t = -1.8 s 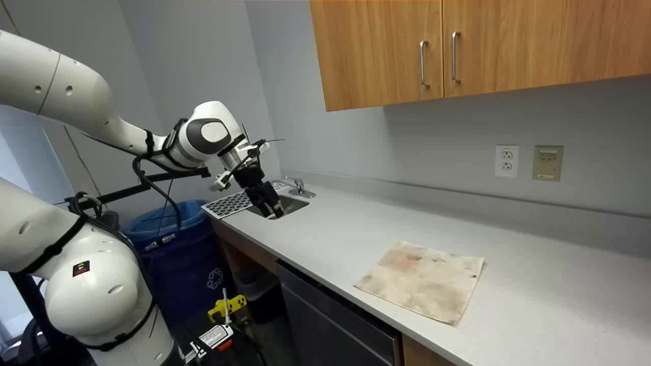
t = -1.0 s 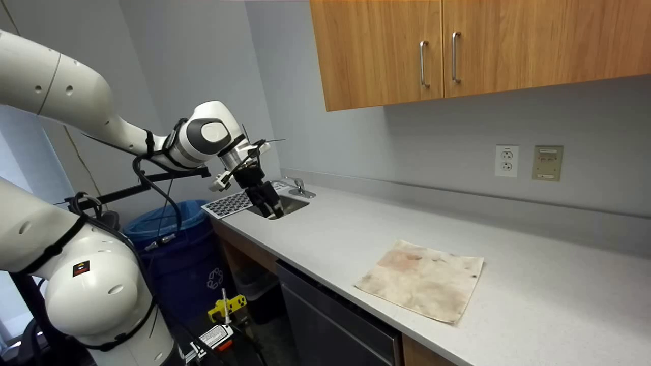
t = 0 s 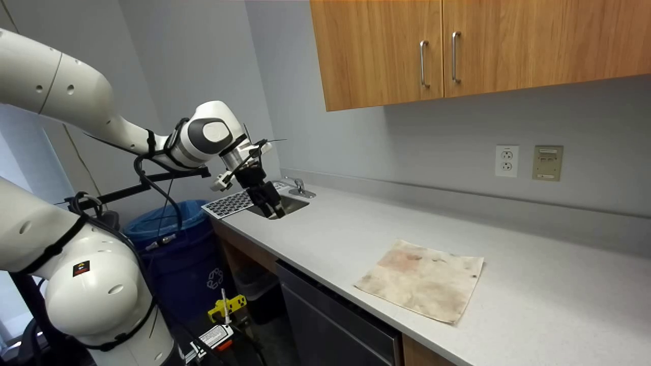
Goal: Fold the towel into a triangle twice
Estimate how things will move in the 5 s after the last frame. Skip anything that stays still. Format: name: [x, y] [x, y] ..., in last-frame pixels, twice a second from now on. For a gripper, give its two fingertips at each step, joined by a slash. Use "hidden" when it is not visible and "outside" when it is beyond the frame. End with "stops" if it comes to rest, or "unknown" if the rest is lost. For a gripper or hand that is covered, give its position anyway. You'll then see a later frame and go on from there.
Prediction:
gripper: [282, 215]/[271, 215] [293, 222]/[281, 221] [306, 234]/[295, 230] [306, 235]/[295, 230] [327, 253]/[318, 243] [365, 264]/[355, 248] [372, 265]/[362, 249] [381, 279]/[373, 258] [408, 294]/[396, 268] [430, 317]/[414, 288] [434, 322]/[418, 293]

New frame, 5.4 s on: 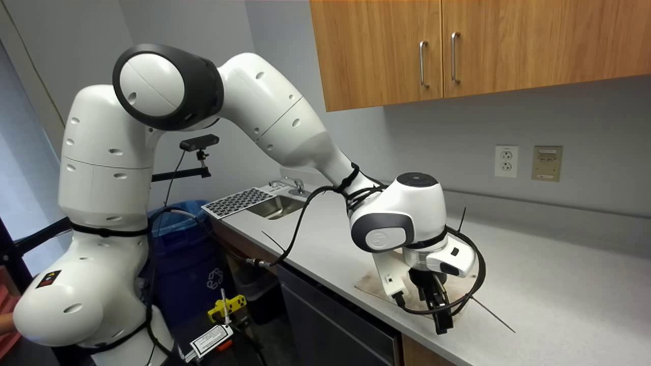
gripper: [441, 331]/[425, 301] [459, 329]/[441, 299] [460, 330]/[442, 301] [463, 325]/[451, 307] [460, 316]/[459, 316] [457, 319]/[457, 319] [460, 320]/[459, 319] [451, 286]/[450, 285] [445, 269]/[445, 269] [443, 251]/[442, 250] [424, 247]/[424, 247]

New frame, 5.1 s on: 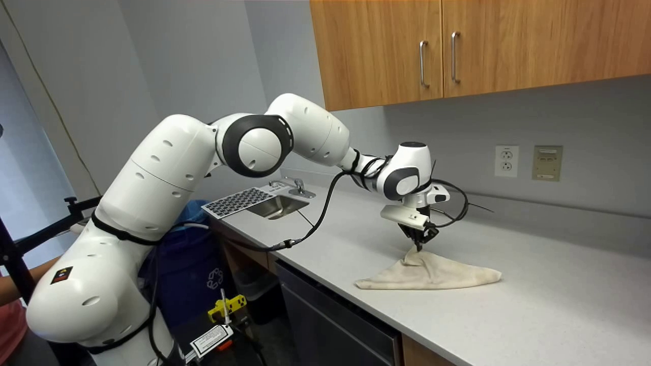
gripper: [420, 250]/[419, 250] [414, 256]/[413, 256] [419, 250]/[419, 250] [427, 249]/[415, 244] [431, 234]/[407, 226] [419, 247]/[396, 238] [425, 262]/[415, 258] [422, 257]/[422, 257] [411, 248]/[410, 248] [411, 241]/[411, 241] [409, 223]/[409, 223]

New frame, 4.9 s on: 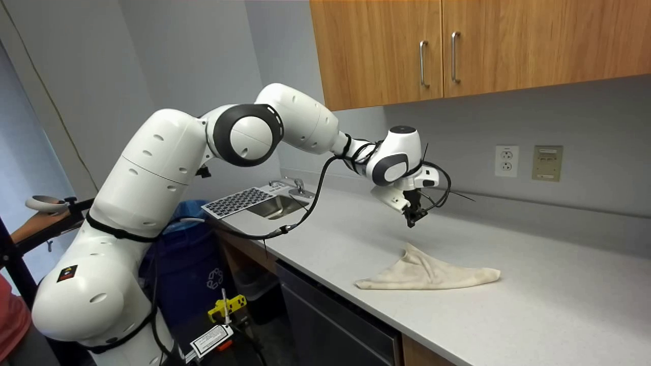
stained beige towel: [425, 272] [425, 272] [425, 272] [425, 272] [425, 272] [425, 272] [425, 272] [425, 272] [425, 272] [418, 274] [405, 276]
gripper: [412, 227]/[412, 226] [397, 229]/[397, 229] [374, 257]/[374, 257] [375, 280]/[366, 269] [382, 285]/[368, 266] [377, 288]/[367, 268] [377, 291]/[369, 271] [382, 294]/[375, 276] [387, 289]/[385, 282] [383, 286]/[383, 285] [358, 280]/[358, 280]

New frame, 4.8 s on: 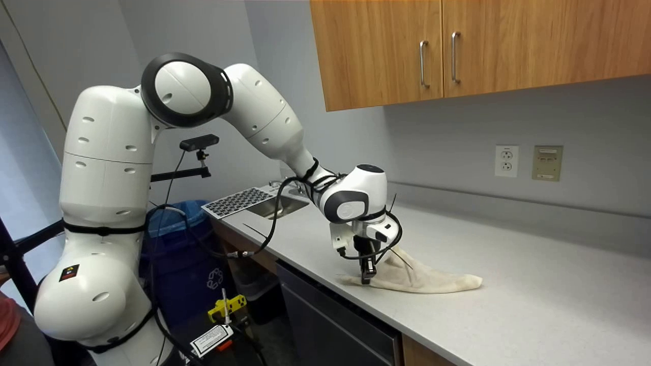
stained beige towel: [409, 276] [404, 277] [413, 278] [420, 276] [422, 275] [423, 274] [425, 274] [429, 275] stops
gripper: [367, 284]/[366, 283] [365, 277]/[365, 276] [398, 287]/[398, 286] [414, 278]/[414, 278] [418, 274]/[418, 274] [421, 266]/[421, 266] [424, 265]/[425, 265] [432, 276]/[432, 276] [434, 274]/[435, 274] [444, 268]/[445, 268] [442, 265]/[462, 263]

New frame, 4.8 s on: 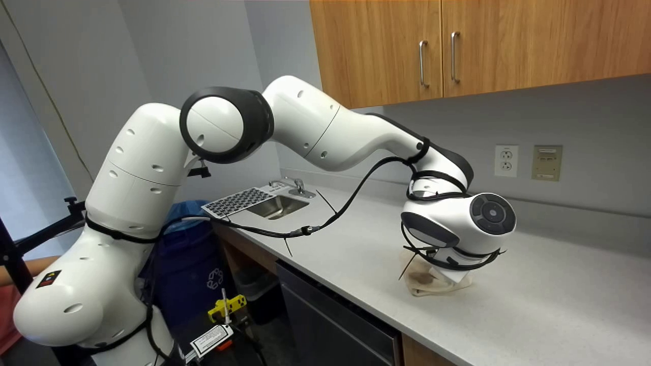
gripper: [442, 265]/[453, 265] [444, 266]/[476, 263] [438, 265]/[469, 255] [421, 249]/[444, 233] [412, 228]/[425, 210] [413, 211]/[414, 195] [419, 190]/[408, 177] stops

